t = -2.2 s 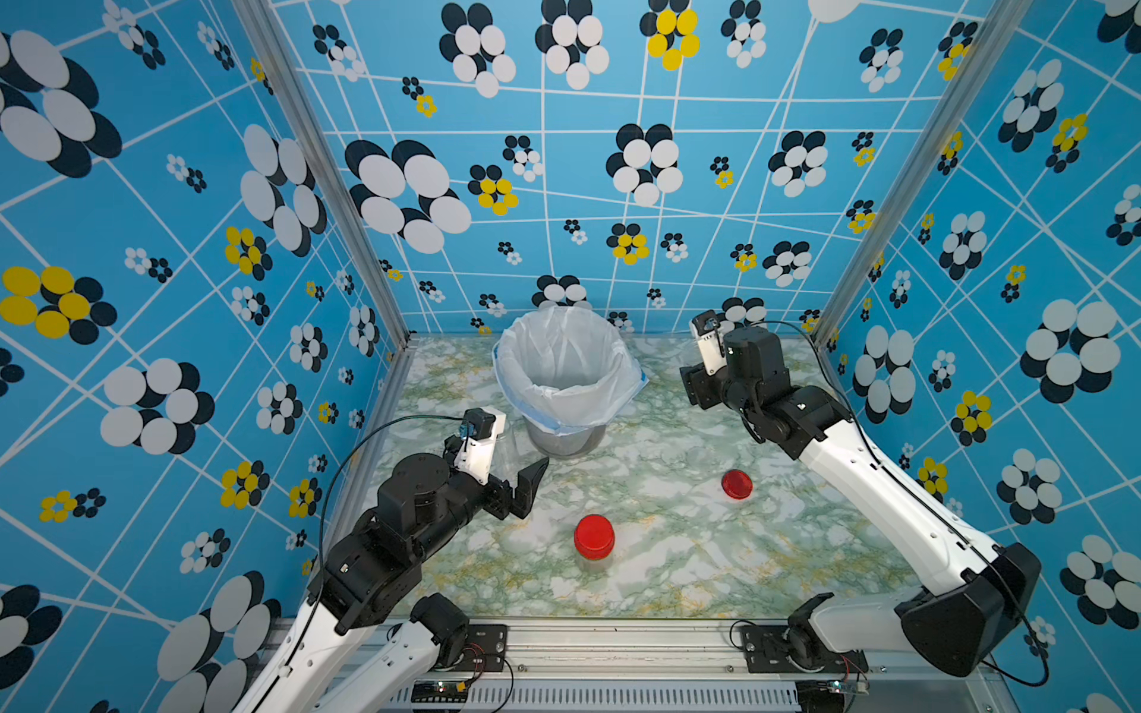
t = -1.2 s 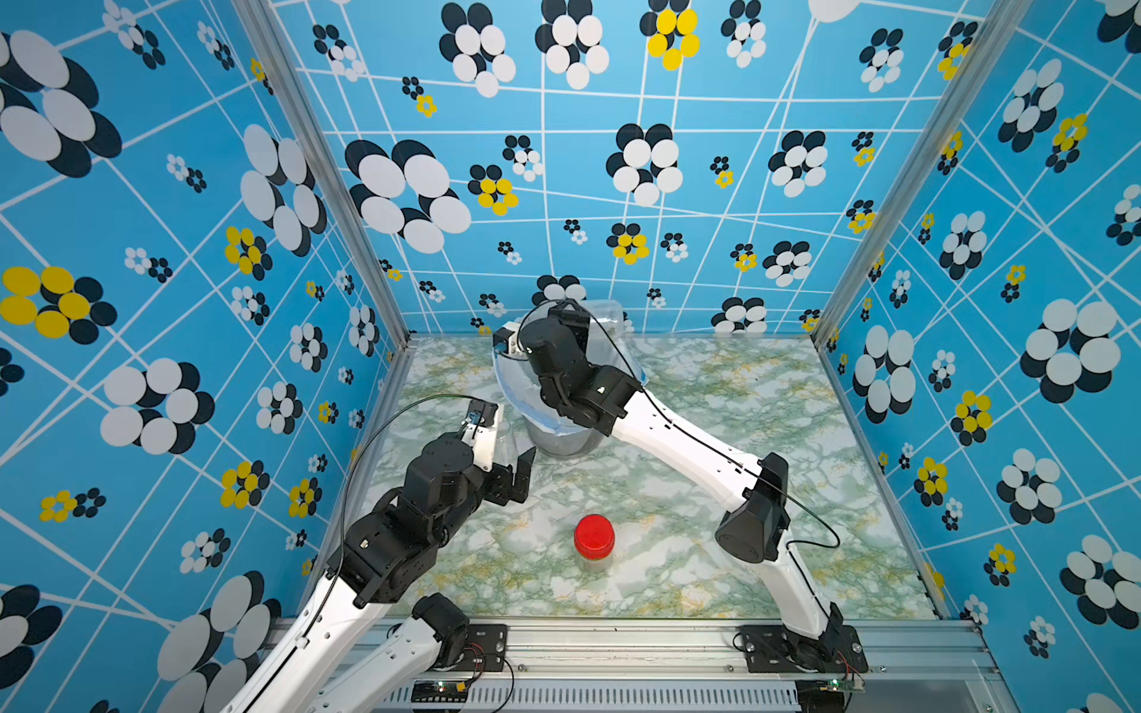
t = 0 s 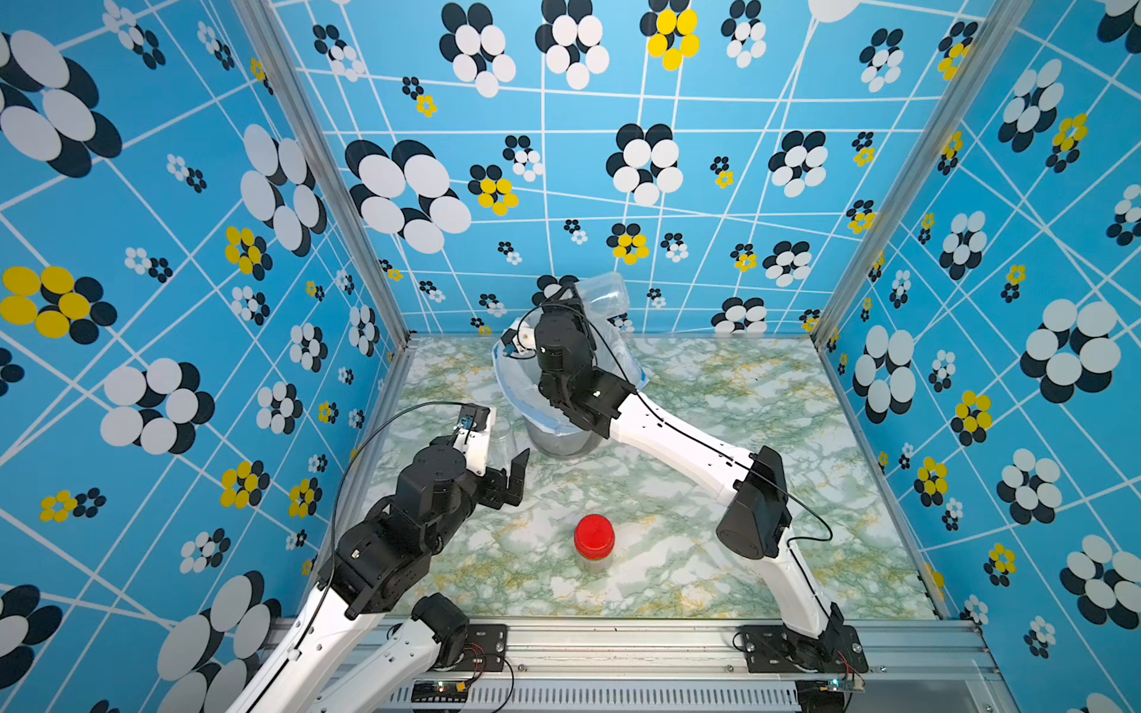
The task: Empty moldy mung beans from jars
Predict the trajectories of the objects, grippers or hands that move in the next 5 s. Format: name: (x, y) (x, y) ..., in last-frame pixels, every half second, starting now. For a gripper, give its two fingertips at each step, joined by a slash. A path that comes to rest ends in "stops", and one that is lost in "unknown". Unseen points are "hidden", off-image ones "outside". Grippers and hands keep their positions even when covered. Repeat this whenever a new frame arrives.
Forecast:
clear plastic jar: (597, 299) (606, 306) (615, 308) hidden hidden hidden (706, 392) (699, 397) (697, 397) (702, 393) (705, 405)
robot's left gripper: (474, 436)/(529, 452) (475, 437)/(529, 453) (475, 437)/(529, 453) (480, 438)/(533, 454) (496, 438)/(547, 458) (522, 453)/(566, 487) (536, 456)/(579, 494) stops
robot's right gripper: (580, 314)/(570, 284) (586, 326)/(575, 296) (595, 321)/(591, 288) (593, 306)/(616, 270) (644, 319)/(681, 293) (699, 376)/(737, 362) (689, 386)/(720, 379) (680, 399)/(709, 395) (680, 396)/(709, 391) (685, 396)/(715, 394) (692, 405)/(722, 406)

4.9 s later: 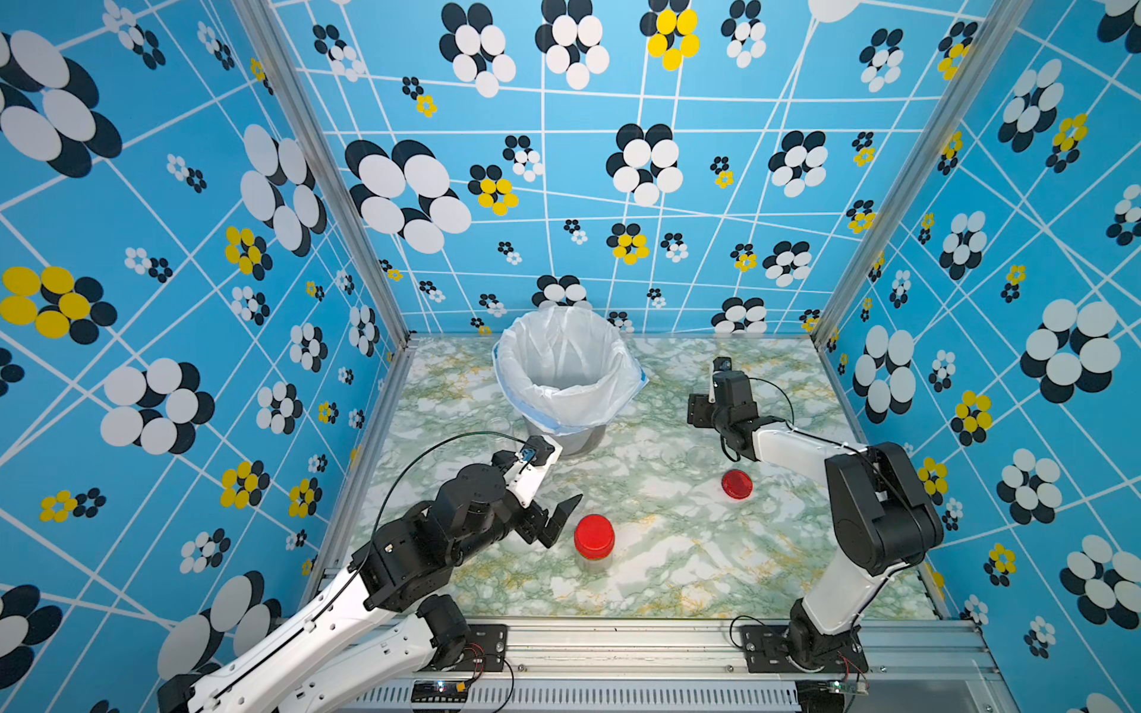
clear jar of mung beans: (594, 549) (594, 549) (594, 549) (594, 549) (594, 549) (593, 549) (593, 547) (595, 529) (647, 456) (640, 462) (638, 462)
red jar lid: (594, 535) (594, 535) (594, 535) (594, 535) (594, 535) (593, 535) (593, 534) (597, 515) (656, 442) (647, 447) (647, 447)
robot's left gripper: (539, 458)/(580, 497) (541, 459)/(583, 497) (539, 458)/(582, 497) (535, 474)/(577, 509) (537, 480)/(579, 511) (538, 480)/(581, 509) (532, 478)/(576, 505) (526, 481)/(571, 508) (561, 491)/(594, 525) (614, 469)/(640, 518) (632, 461)/(650, 494)
robot's right gripper: (690, 402)/(719, 403) (696, 411)/(727, 413) (694, 427)/(737, 427) (665, 472)/(702, 452) (627, 578)/(650, 537) (592, 575)/(614, 531) (572, 555)/(595, 517) (579, 532)/(596, 506) (626, 458)/(649, 432) (618, 469)/(637, 442) (613, 471)/(631, 445)

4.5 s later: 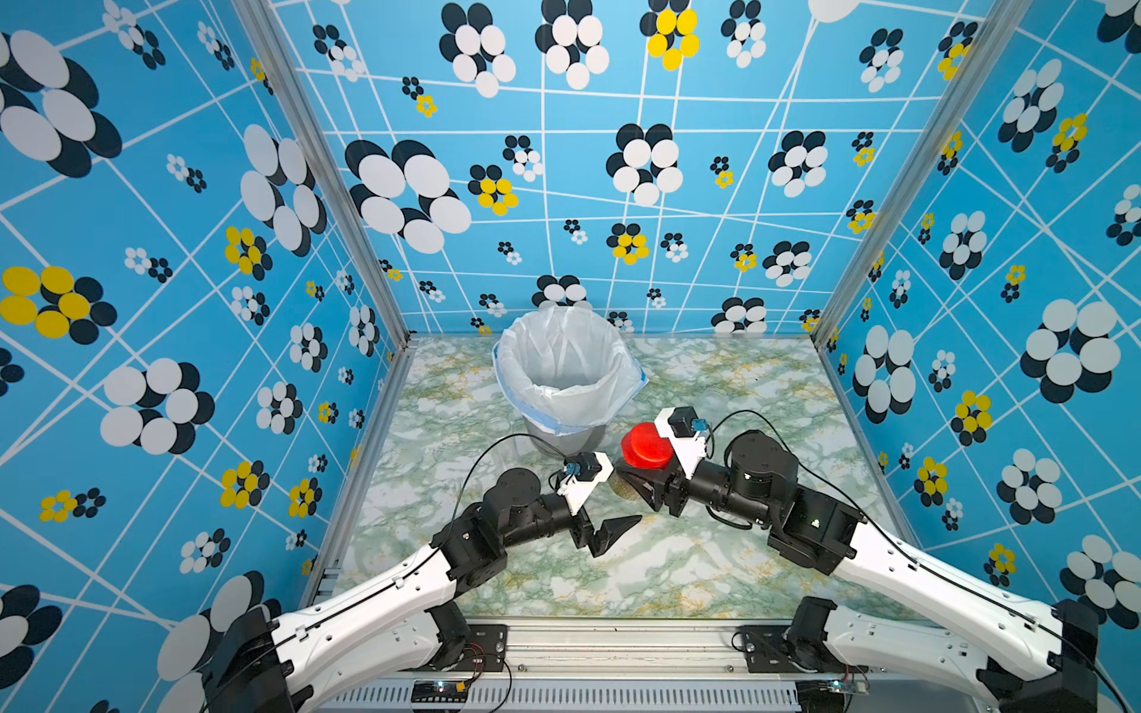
clear jar of mung beans: (640, 462) (638, 462) (636, 462) (630, 458) (623, 455) (616, 451) (608, 447) stops
red jar lid: (647, 447) (647, 447) (647, 446) (642, 442) (636, 439) (629, 435) (620, 430) stops
robot's left gripper: (614, 469)/(640, 518) (632, 461)/(650, 494) (633, 458)/(648, 486) (621, 449)/(638, 476) (625, 457)/(640, 485) (615, 452)/(628, 478) (616, 452)/(624, 481) (620, 451)/(627, 480) (624, 448)/(632, 476) (621, 443)/(630, 470) (624, 454)/(623, 485)
robot's right gripper: (618, 469)/(637, 442) (613, 471)/(631, 445) (615, 467)/(633, 442) (627, 467)/(655, 430) (627, 450)/(648, 422) (623, 443)/(635, 417) (627, 453)/(634, 421) (629, 452)/(634, 416) (616, 433)/(623, 403) (611, 427)/(617, 399) (620, 459)/(610, 419)

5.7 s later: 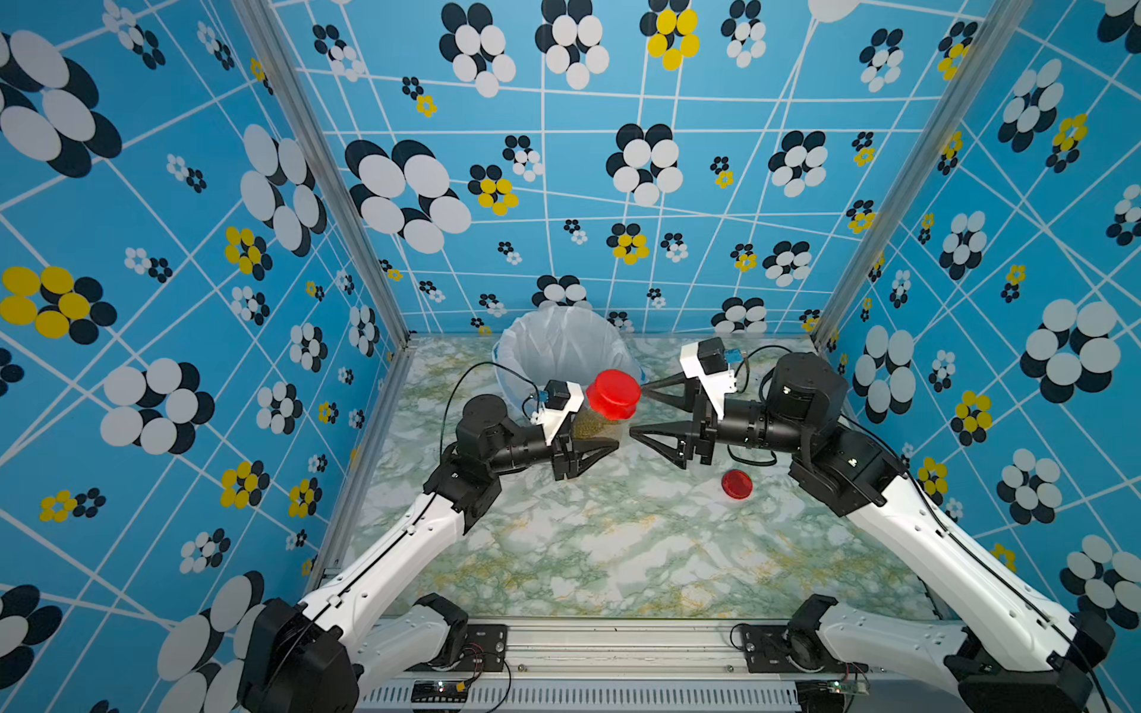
robot's right gripper: (630, 432)/(639, 392) (603, 398)/(627, 374) (598, 391)/(625, 373) (588, 388)/(610, 374) (597, 400)/(606, 378) (610, 427)/(608, 388) (589, 401)/(613, 369) (590, 379)/(611, 365) (600, 401)/(608, 376) (615, 399)/(632, 360) (600, 370)/(637, 356)

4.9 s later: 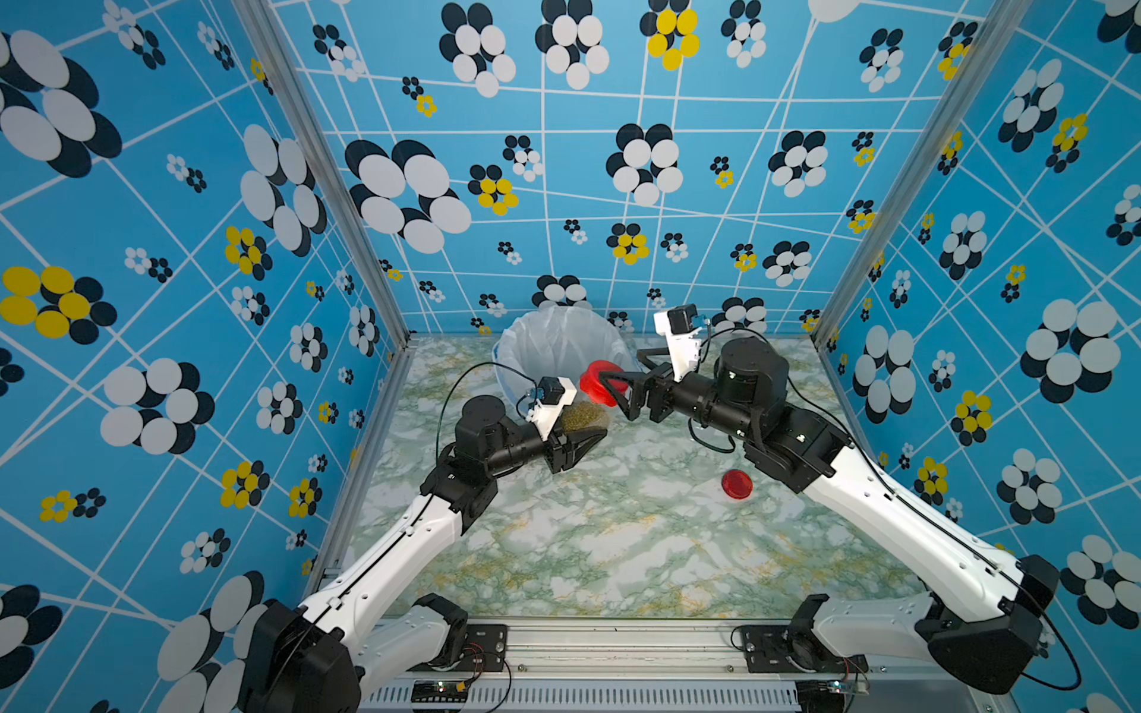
clear jar of mung beans: (585, 408) (585, 410) (587, 410) (589, 414) (592, 416) (595, 417) (598, 416) (601, 415) (594, 408) (588, 393) (585, 369)
red jar lid: (603, 383) (603, 383) (606, 383) (612, 385) (617, 386) (621, 388) (623, 390) (626, 392) (619, 381) (636, 527) (643, 517)
robot's left gripper: (590, 408)/(605, 432) (586, 411)/(603, 433) (589, 409)/(606, 432) (592, 412)/(609, 435) (593, 412)/(610, 436) (600, 413)/(615, 438) (602, 413)/(613, 440) (611, 418)/(617, 447) (600, 409)/(611, 435) (591, 398)/(605, 420) (584, 373)/(606, 393)
robot's right gripper: (601, 375)/(637, 354) (603, 366)/(637, 363) (606, 369)/(635, 369) (593, 379)/(617, 376) (599, 379)/(617, 375) (607, 383)/(620, 374) (603, 388)/(608, 371) (615, 409)/(611, 380) (616, 397)/(616, 359) (628, 372)/(651, 353) (677, 385)/(715, 375)

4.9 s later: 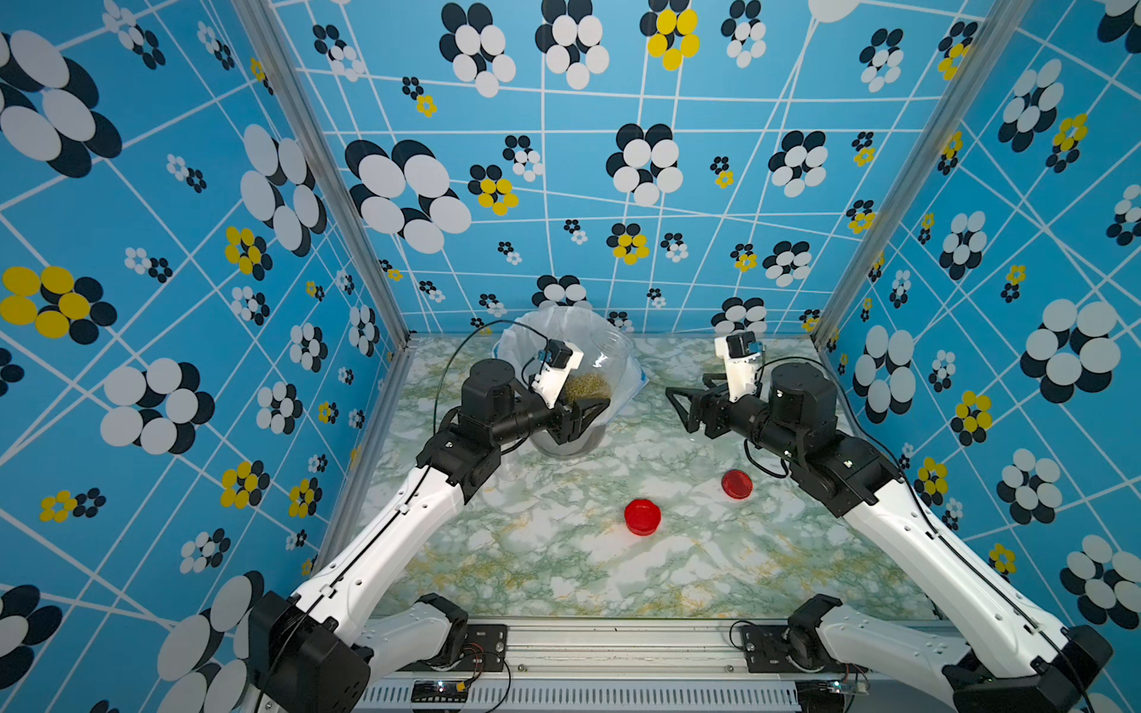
clear jar of mung beans: (588, 376) (572, 340) (551, 333) hidden hidden hidden hidden hidden hidden hidden hidden
robot's left gripper: (589, 382)/(608, 402) (555, 360)/(582, 374) (527, 351)/(556, 366) (505, 344)/(527, 367) (514, 330)/(521, 359) (517, 317)/(517, 347) (521, 306)/(515, 335) (521, 303)/(515, 333) (522, 309)/(516, 340) (511, 319)/(515, 351) (509, 334)/(520, 365)
robot's right gripper: (667, 391)/(702, 378) (689, 391)/(733, 384) (687, 409)/(729, 403) (684, 410)/(725, 403) (689, 410)/(729, 402) stops

